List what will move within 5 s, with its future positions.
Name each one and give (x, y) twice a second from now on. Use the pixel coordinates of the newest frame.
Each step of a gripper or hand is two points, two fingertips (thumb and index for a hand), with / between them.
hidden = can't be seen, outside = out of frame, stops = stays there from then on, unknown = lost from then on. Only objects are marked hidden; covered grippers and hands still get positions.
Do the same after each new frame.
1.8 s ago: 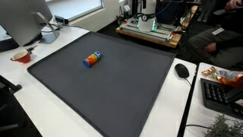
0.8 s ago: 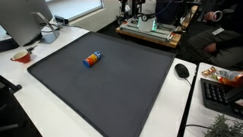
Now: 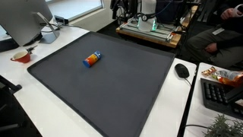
VR controller with white ring: (236, 11) (232, 17) (229, 17) (228, 8) (228, 17) (228, 22) (224, 21) (220, 23) (216, 25) (215, 25) (216, 24)
hand on the right: (233, 11)/(224, 18) (228, 16)/(221, 22) (227, 17)/(219, 23) (227, 7)/(219, 13) (226, 16)/(218, 21) (226, 21)/(218, 26) (222, 20)/(215, 26) (219, 22)/(212, 28) (215, 25)/(209, 30) (213, 25)/(207, 30) (215, 23)/(208, 29)
gripper: (114, 19)/(125, 22) (106, 25)/(113, 28) (98, 33)/(105, 37) (100, 36)/(108, 40) (99, 37)/(107, 41) (97, 39)/(105, 44) (102, 46)/(110, 50) (100, 48)/(109, 52) (97, 51)/(106, 55) (95, 54)/(104, 58) (95, 57)/(100, 60)

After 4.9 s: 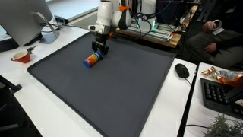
blue and orange can: (93, 59) (92, 57) (92, 55) (93, 53) (93, 53) (93, 53) (93, 53) (94, 53) (95, 56) (96, 58) (95, 59)
VR controller with white ring: (215, 25) (219, 20) (223, 14) (222, 16) (221, 16) (221, 16) (221, 16) (219, 20) (217, 23) (217, 23) (221, 16)
hand on the right: (214, 24)/(207, 30) (217, 19)/(210, 25) (221, 14)/(214, 19) (221, 15)/(213, 21) (219, 15)/(213, 21) (219, 15)/(213, 21) (219, 15)/(213, 21) (218, 19)/(211, 24) (217, 22)/(210, 27) (217, 22)/(210, 27) (220, 15)/(212, 20)
gripper: (95, 56)/(101, 59) (94, 57)/(99, 59) (94, 55)/(99, 57) (95, 52)/(101, 54) (95, 52)/(101, 54) (95, 52)/(101, 54) (95, 52)/(101, 54) (96, 53)/(101, 55) (98, 55)/(103, 57) (98, 57)/(103, 59) (96, 55)/(105, 59)

